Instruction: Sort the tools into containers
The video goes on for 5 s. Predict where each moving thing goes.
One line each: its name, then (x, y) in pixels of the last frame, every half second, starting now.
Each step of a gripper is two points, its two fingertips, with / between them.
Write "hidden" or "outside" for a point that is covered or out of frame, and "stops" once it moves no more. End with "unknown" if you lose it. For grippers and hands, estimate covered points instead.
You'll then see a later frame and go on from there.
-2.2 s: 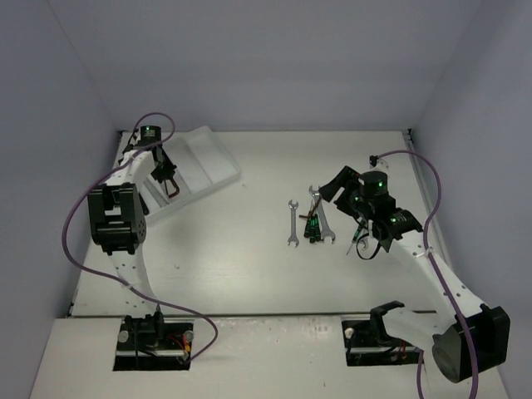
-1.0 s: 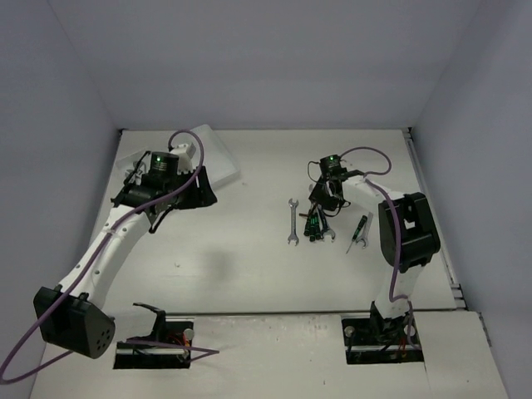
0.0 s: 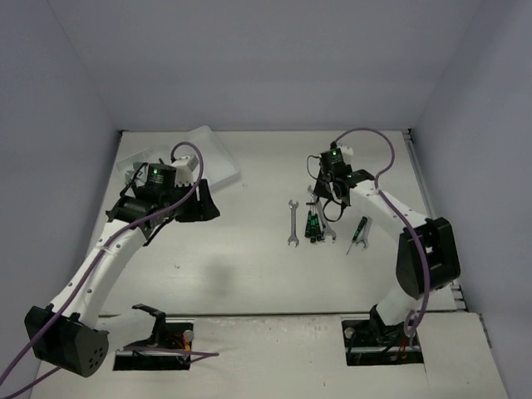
large brown hex key: (318, 184) (293, 189) (278, 198) (250, 188) (200, 171) (174, 166) (175, 175) stops
small silver wrench: (293, 223) (293, 223) (293, 223) (293, 223) (293, 223) (293, 223) (293, 223) (293, 223) (293, 223) (288, 223) (271, 217)
robot's left gripper: (205, 213)/(218, 212) (234, 193)/(245, 193) (273, 182)/(284, 179) (279, 180)/(279, 180) (200, 149)/(200, 149) (168, 163)/(169, 163) (166, 159)/(178, 153) (281, 202)/(295, 205) (290, 220)/(302, 222) (294, 222)/(295, 222) (271, 214)/(272, 215)
robot's right gripper: (317, 191)/(318, 191) (294, 196)/(294, 196) (277, 204)/(278, 203) (274, 204)/(277, 203) (278, 212)/(297, 207) (293, 220)/(313, 217) (302, 217)/(322, 217) (335, 208)/(354, 215) (334, 219)/(352, 225) (329, 228)/(348, 231) (328, 227)/(348, 229)

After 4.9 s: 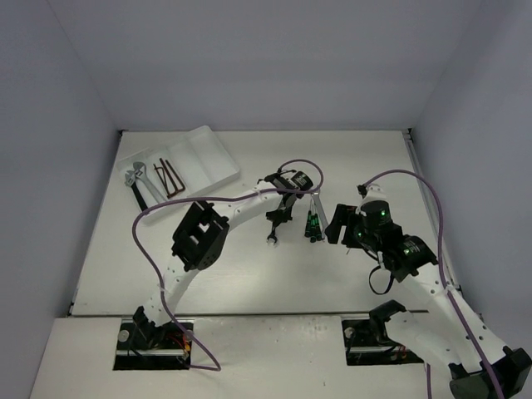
small silver wrench: (276, 223) (258, 203) (191, 157) (190, 168) hidden hidden hidden hidden hidden hidden hidden
robot's left gripper: (276, 221)/(277, 221) (254, 199)/(255, 199) (190, 154)/(191, 154) (191, 167)/(193, 166) (187, 152)/(204, 146) (238, 183)/(256, 185) (231, 192)/(249, 194) stops
robot's right gripper: (326, 230)/(345, 232) (331, 224)/(351, 226) (332, 224)/(352, 226) (333, 224)/(353, 228) (339, 216)/(352, 219) (365, 219)/(372, 222) (364, 218)/(370, 221) (377, 216)/(383, 219) (368, 220)/(374, 224) (367, 223)/(374, 227) (369, 219)/(370, 220)

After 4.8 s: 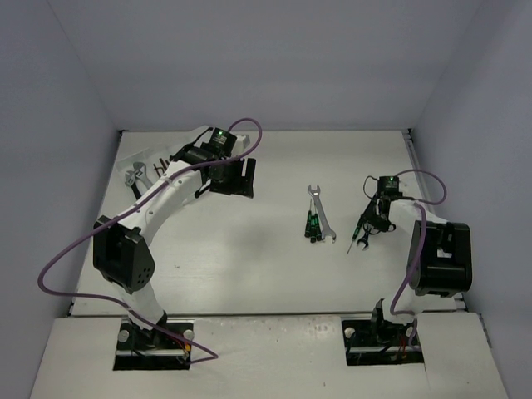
medium silver wrench: (370, 226) (368, 224) (366, 221) (364, 219) (364, 219) (364, 219) (361, 221) (352, 220) (341, 217) (334, 215) (309, 205)
green and black screwdriver: (357, 232) (350, 230) (346, 228) stops
robot's left gripper: (234, 194)/(251, 195) (235, 194)/(253, 196) (275, 202)/(291, 204) (293, 206)/(308, 207) (284, 209)/(299, 211) (280, 213)/(295, 216) (282, 212)/(297, 215) (306, 218)/(320, 221) (325, 226)/(338, 226) (331, 231)/(339, 231) (328, 233)/(328, 233)
robot's right gripper: (366, 222)/(373, 225) (369, 218)/(370, 219) (371, 207)/(371, 207) (360, 208)/(370, 214) (360, 218)/(369, 224) (364, 216)/(369, 219) (363, 219)/(364, 219) (355, 215)/(357, 215) (341, 213)/(343, 214) (334, 209)/(335, 210) (329, 202)/(335, 205)

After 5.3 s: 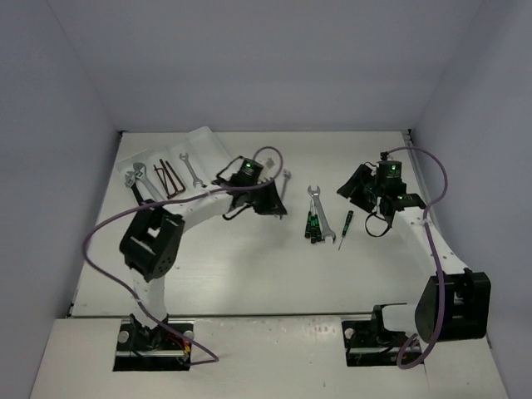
medium silver wrench: (283, 195) (192, 158) (189, 161) stops
green and black screwdriver: (308, 221) (308, 221) (308, 221) (308, 221) (308, 221) (307, 221) (301, 220) stops
robot's left gripper: (287, 211)/(287, 211) (202, 167)/(202, 167) (195, 171)/(200, 167) (208, 162)/(223, 157) (230, 190)/(246, 190) (234, 192)/(250, 193) (234, 193)/(250, 194) (235, 197)/(250, 198) (272, 204)/(286, 203) (287, 205)/(300, 202) (295, 216)/(304, 214)
robot's right gripper: (339, 191)/(348, 197) (345, 201)/(355, 207) (345, 210)/(356, 215) (341, 210)/(353, 214) (326, 221)/(335, 221) (321, 217)/(331, 217) (317, 212)/(326, 212) (317, 209)/(319, 209) (316, 210)/(318, 210) (312, 211)/(314, 212) (311, 210)/(314, 210)

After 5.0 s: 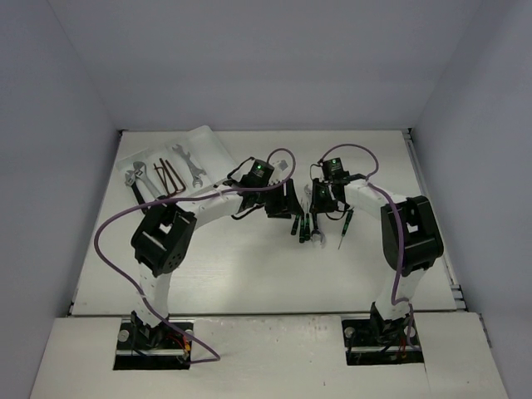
large silver wrench: (313, 214) (310, 213) (308, 209) (307, 205) (279, 189) (228, 165) (203, 158) (196, 163) stops
robot's left gripper: (295, 216)/(304, 214) (302, 225)/(311, 223) (306, 220)/(315, 218) (311, 217)/(312, 217) (304, 216)/(304, 216) (253, 188)/(253, 188) (198, 168)/(198, 168) (189, 169)/(200, 163) (260, 177)/(274, 177) (285, 226)/(294, 229) (291, 224)/(293, 225)
robot's right gripper: (311, 210)/(314, 210) (309, 208)/(312, 208) (306, 204)/(309, 204) (305, 198)/(307, 199) (304, 182)/(317, 187) (332, 163)/(347, 171) (329, 183)/(345, 189) (330, 191)/(346, 197) (344, 193)/(361, 198) (344, 205)/(361, 211) (343, 209)/(360, 214)

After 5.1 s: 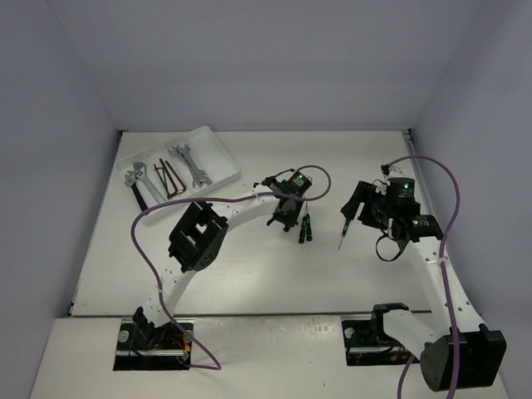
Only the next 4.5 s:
green and black screwdriver: (291, 216) (249, 179) (211, 159) hidden (224, 155) stops
green and black screwdriver: (303, 225) (303, 225) (303, 225) (303, 225) hidden (289, 216) (244, 182) (208, 151) (214, 146) (214, 146)
green and black screwdriver: (308, 224) (308, 224) (308, 224) (308, 224) hidden (316, 228) (332, 241) (340, 246) stops
robot's left gripper: (291, 224)/(292, 224) (231, 169)/(232, 168) (217, 168)/(227, 165) (279, 209)/(292, 211) (295, 237)/(307, 241) (295, 233)/(297, 233) (231, 175)/(232, 175) (211, 161)/(221, 158) (287, 207)/(298, 210) (316, 245)/(327, 250)
robot's right gripper: (343, 209)/(360, 214) (343, 210)/(360, 216) (343, 212)/(360, 217) (347, 211)/(365, 216) (347, 214)/(365, 219) (348, 215)/(365, 220) (348, 215)/(365, 220) (349, 216)/(367, 221) (367, 215)/(386, 222) (377, 219)/(396, 228)

